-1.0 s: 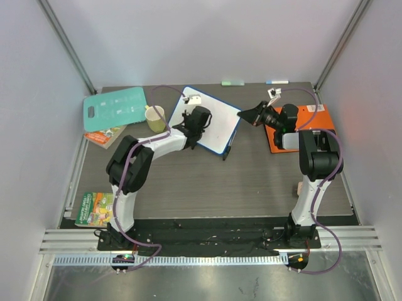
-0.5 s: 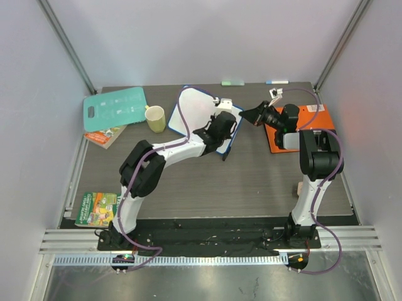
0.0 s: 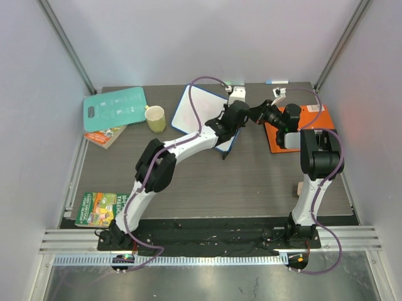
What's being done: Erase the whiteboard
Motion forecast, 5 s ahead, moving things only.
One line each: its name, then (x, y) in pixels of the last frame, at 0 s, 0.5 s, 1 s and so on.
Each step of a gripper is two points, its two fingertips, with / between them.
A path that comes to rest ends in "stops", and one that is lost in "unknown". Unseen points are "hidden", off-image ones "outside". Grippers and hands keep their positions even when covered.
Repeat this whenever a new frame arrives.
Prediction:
blue-framed whiteboard: (208, 119) (204, 117) (204, 117) (208, 118) (213, 121) (216, 122) (218, 121) (218, 122) (218, 123) (220, 124) (222, 125)
robot's left gripper: (236, 114)/(239, 114) (222, 107)/(225, 107) (202, 120)/(206, 121) (200, 132)/(203, 132) (198, 136)/(201, 136) (196, 136)/(199, 136) (195, 140)/(199, 141) (195, 143)/(198, 143) (194, 146)/(197, 146) (188, 151)/(192, 151) (173, 163)/(193, 163)
robot's right gripper: (242, 111)/(243, 111) (238, 111)/(238, 111) (236, 106)/(237, 105) (240, 103)/(240, 103) (246, 111)/(247, 111) (252, 112)/(252, 112) (253, 110)/(253, 110) (253, 110)/(254, 110) (255, 117)/(255, 116) (256, 118)/(262, 116) (255, 117)/(265, 115)

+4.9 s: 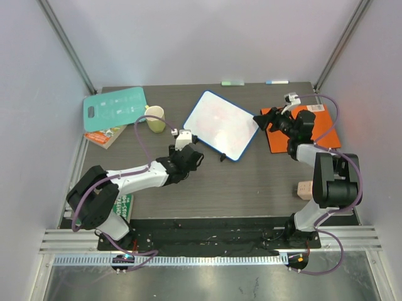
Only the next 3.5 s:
robot's left gripper: (179, 160)/(191, 160) (174, 165)/(195, 164) (178, 167)/(198, 166) (168, 156)/(188, 153) (166, 161)/(186, 158) (166, 161)/(185, 157) (166, 160)/(186, 156) (159, 147)/(180, 144)
robot's right gripper: (255, 117)/(265, 115) (254, 115)/(265, 112) (224, 136)/(230, 132) (205, 156)/(205, 156) (210, 151)/(210, 151) (224, 155)/(224, 155) (228, 158)/(229, 158) (221, 151)/(245, 147)

